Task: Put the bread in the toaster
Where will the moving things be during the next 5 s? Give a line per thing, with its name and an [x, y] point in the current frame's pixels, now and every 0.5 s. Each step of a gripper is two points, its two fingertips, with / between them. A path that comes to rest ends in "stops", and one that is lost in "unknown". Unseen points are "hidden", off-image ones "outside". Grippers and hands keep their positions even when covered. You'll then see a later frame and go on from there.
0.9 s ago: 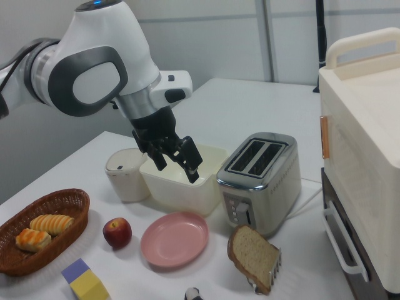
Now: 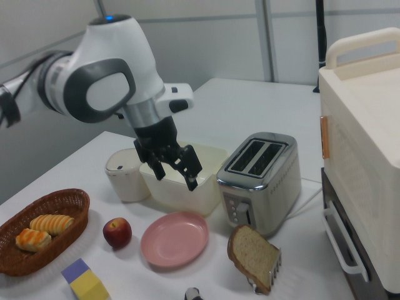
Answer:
slice of bread: [254, 259] [254, 259] [254, 259] [254, 259] [254, 260] [255, 260] [260, 249] [271, 223] [263, 182] [246, 148] [233, 136]
metal toast rack: [262, 269] [262, 269] [262, 269] [262, 269] [263, 269] [263, 270] [266, 270] [272, 271] stops
gripper: [194, 187]/[164, 178] [209, 202]/[181, 197] [227, 217]/[198, 213] [243, 234]/[214, 230] [253, 242]/[224, 239] [247, 246]/[235, 245] [244, 246]/[240, 245] [260, 221]/[257, 220] [250, 175]/[247, 175] [232, 144]/[229, 144] [219, 125]/[216, 125]

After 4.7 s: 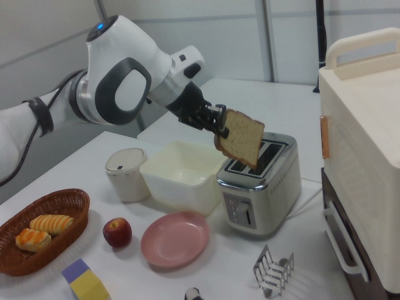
slice of bread: [239, 138] [228, 135] [223, 135] [227, 141] [230, 146] [232, 149] [233, 150] [234, 150] [235, 150] [237, 150] [240, 152]
gripper: [227, 135]/[224, 135] [212, 126]/[209, 126] [214, 133]/[211, 133] [220, 144]/[217, 144] [225, 148]/[214, 148] [235, 149]/[210, 148] [237, 149]/[211, 148] [239, 145]/[213, 144] [237, 144]/[212, 142] [242, 144]/[216, 141] [248, 143]/[221, 140]

